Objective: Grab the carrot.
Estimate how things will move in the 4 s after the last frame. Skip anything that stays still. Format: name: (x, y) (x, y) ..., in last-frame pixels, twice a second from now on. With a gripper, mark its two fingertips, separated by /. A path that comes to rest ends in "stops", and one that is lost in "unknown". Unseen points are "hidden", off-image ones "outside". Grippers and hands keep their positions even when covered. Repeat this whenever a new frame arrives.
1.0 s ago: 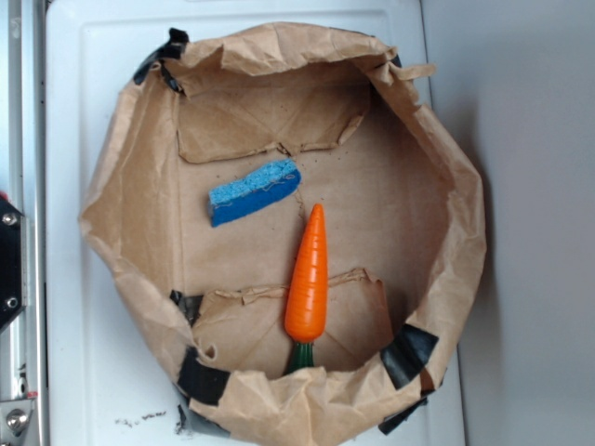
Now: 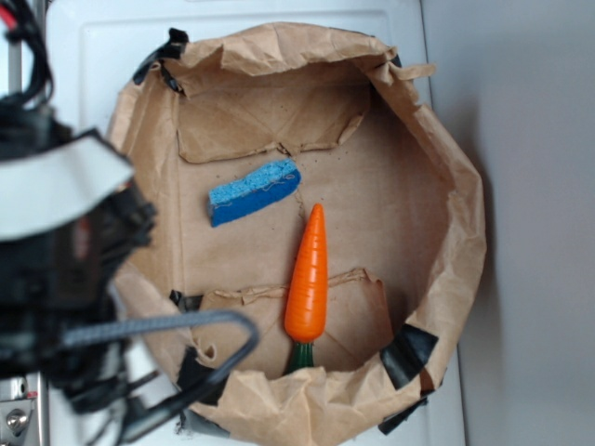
orange toy carrot: (308, 292) (308, 292) (308, 292) (308, 292) (308, 292) (295, 293) (290, 301) (290, 278) (290, 255)
black robot gripper: (79, 260)/(139, 348) (145, 233)/(213, 315) (158, 228)/(228, 308) (195, 220)/(270, 291) (232, 242)/(313, 300) (242, 280)/(314, 326) (258, 294)/(281, 330) (256, 274)/(282, 310) (254, 254)/(283, 290)

